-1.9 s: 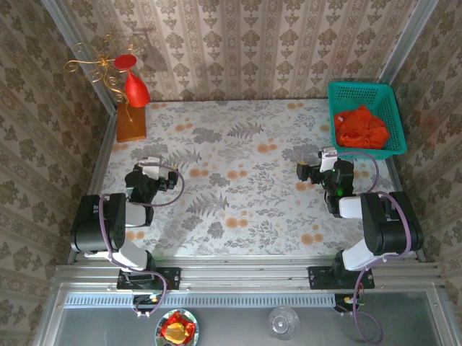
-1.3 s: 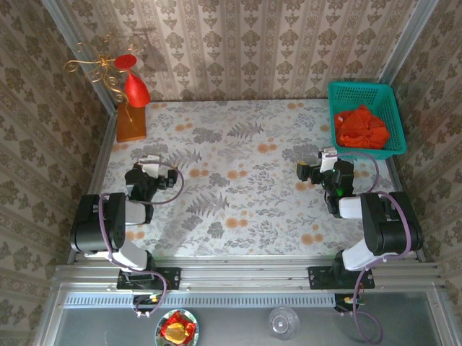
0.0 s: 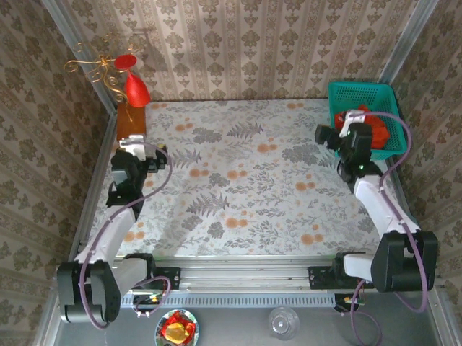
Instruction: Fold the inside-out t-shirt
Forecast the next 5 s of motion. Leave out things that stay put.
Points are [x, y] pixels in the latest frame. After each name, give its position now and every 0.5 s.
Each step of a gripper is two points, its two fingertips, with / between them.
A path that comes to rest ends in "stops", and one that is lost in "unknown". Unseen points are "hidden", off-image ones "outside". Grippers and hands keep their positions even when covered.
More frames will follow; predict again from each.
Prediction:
orange t-shirt: [361, 129] [360, 129] [359, 129] [359, 125] [339, 124] [246, 137] [235, 154] [250, 170] [262, 184] [263, 183] [267, 182]
robot's left gripper: [132, 146]/[160, 146] [132, 160]/[159, 158] [140, 174]/[166, 174] [137, 173]/[164, 174] [143, 174]/[170, 177] [142, 173]/[170, 177] [147, 173]/[171, 178] [170, 184]/[186, 188] [165, 177]/[180, 177] [160, 175]/[176, 175] [160, 175]/[175, 175]
robot's right gripper: [324, 127]/[351, 130] [346, 132]/[359, 139] [349, 138]/[349, 138] [362, 105]/[363, 106] [327, 81]/[327, 81] [252, 56]/[252, 56] [297, 112]/[298, 112] [294, 147]/[303, 151] [236, 192]/[245, 191] [197, 205]/[209, 199] [214, 205]/[214, 205]

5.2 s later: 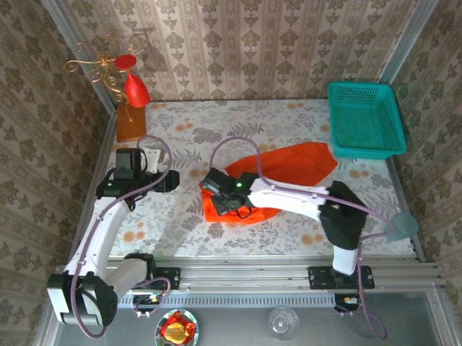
orange t-shirt: [269, 182] [279, 184] [289, 186] [296, 187] [290, 180] [239, 151] [174, 156] [220, 158] [262, 151] [265, 148] [265, 148]
robot's left gripper: [161, 176]/[177, 177] [182, 174]/[197, 180] [235, 177]/[249, 190] [258, 190]/[270, 203] [242, 179]/[242, 179] [194, 103]/[194, 103] [148, 75]/[148, 75] [232, 56]/[240, 60] [217, 111]/[229, 115] [206, 165]/[217, 168] [199, 176]/[211, 178]
robot's right gripper: [225, 201]/[225, 201] [277, 183]/[277, 183] [308, 186]/[308, 186] [312, 187]/[312, 187] [325, 173]/[325, 173] [322, 136]/[322, 136] [328, 100]/[329, 100] [308, 125]/[308, 125] [279, 164]/[285, 164] [258, 217]/[264, 210] [260, 223]/[263, 213]

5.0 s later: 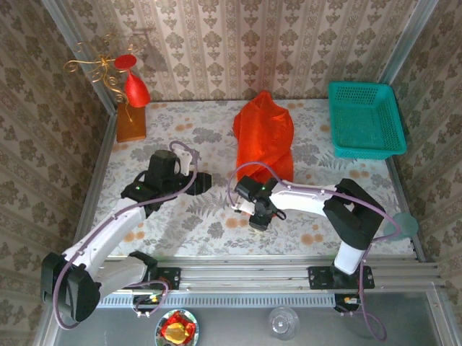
orange t-shirt: [265, 148] [264, 148] [263, 146] [260, 153] [259, 156] [258, 156] [263, 162] [266, 167] [266, 167] [260, 160] [252, 148]
robot's left gripper: [200, 176]/[211, 178] [206, 179]/[218, 183] [230, 180]/[239, 187] [244, 187]/[255, 197] [241, 187]/[257, 201] [226, 186]/[238, 191] [217, 182]/[222, 183] [251, 195]/[258, 200] [263, 201]/[272, 207] [266, 207]/[266, 207] [192, 127]/[192, 127]
robot's right gripper: [260, 223]/[263, 213] [260, 214]/[260, 214] [252, 182]/[253, 182] [252, 159]/[253, 159] [249, 151]/[250, 151] [255, 142]/[255, 142] [283, 139]/[283, 139] [281, 142]/[281, 142] [276, 139]/[276, 139] [289, 133]/[289, 133] [320, 137]/[321, 137]

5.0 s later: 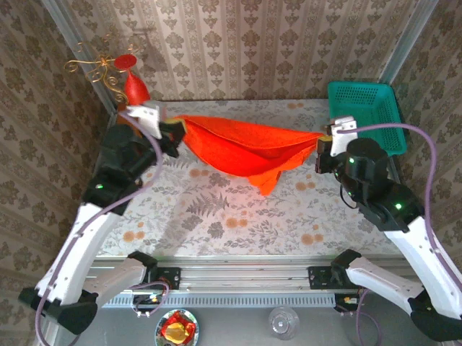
orange t-shirt: [251, 147] [237, 139] [235, 113] [245, 92] [244, 157] [243, 158] stops
robot's left gripper: [184, 121]/[185, 121] [146, 90]/[147, 90] [175, 51]/[175, 51] [171, 87]/[172, 87] [196, 193]/[196, 193] [198, 185]/[198, 185] [195, 186]/[195, 186] [191, 187]/[191, 187] [189, 188]/[194, 188] [222, 177]/[233, 184] [243, 178]/[256, 191]
robot's right gripper: [322, 137]/[322, 137] [356, 112]/[356, 112] [320, 81]/[320, 81] [327, 96]/[327, 96] [294, 197]/[297, 198] [240, 200]/[247, 193] [223, 205]/[229, 198] [258, 198]/[260, 197] [262, 196]/[263, 196] [259, 185]/[259, 185] [259, 180]/[259, 180]

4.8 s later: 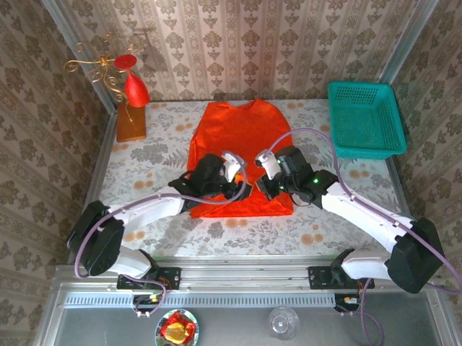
orange t-shirt: [241, 161] [241, 161] [242, 158] [243, 154] [245, 157] [248, 163] [241, 168] [235, 177] [237, 192] [244, 195] [247, 181]
robot's left gripper: [239, 177]/[251, 186] [243, 173]/[257, 188] [246, 169]/[246, 170] [248, 154]/[248, 154] [250, 159]/[251, 159] [256, 171]/[256, 171] [267, 180]/[267, 181] [260, 179]/[260, 180] [219, 156]/[220, 157] [202, 171]/[202, 171] [198, 178]/[198, 178]
robot's right gripper: [258, 182]/[258, 182] [262, 179]/[262, 179] [264, 175]/[266, 174] [250, 207]/[252, 206] [237, 211]/[238, 210] [239, 177]/[242, 177] [226, 164]/[244, 160] [221, 176]/[239, 168] [247, 192]/[247, 192] [244, 192]/[244, 192] [253, 173]/[253, 173]

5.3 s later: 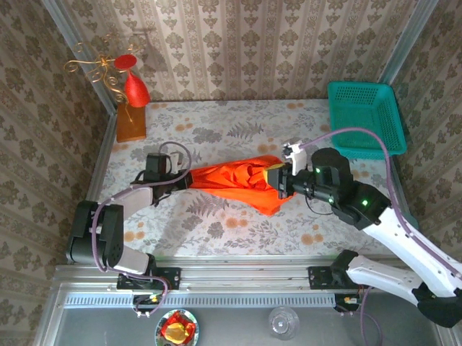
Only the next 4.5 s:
orange t-shirt: [247, 182] [238, 180] [230, 201] [232, 202] [235, 190] [237, 178] [256, 167] [325, 167] [313, 190] [300, 190]
robot's left gripper: [191, 177]/[191, 177] [157, 176]/[157, 176] [163, 180]/[171, 177] [212, 166]/[224, 169] [242, 175]/[254, 182] [234, 174]/[234, 174] [192, 110]/[192, 110] [184, 111]/[184, 111] [235, 168]/[241, 171] [241, 186]/[249, 190]
robot's right gripper: [265, 170]/[265, 170] [314, 172]/[314, 172] [298, 210]/[306, 211] [281, 192]/[295, 191] [273, 196]/[287, 194] [286, 188]/[286, 188] [312, 119]/[312, 119] [334, 113]/[334, 113] [272, 140]/[272, 140] [268, 134]/[268, 134]

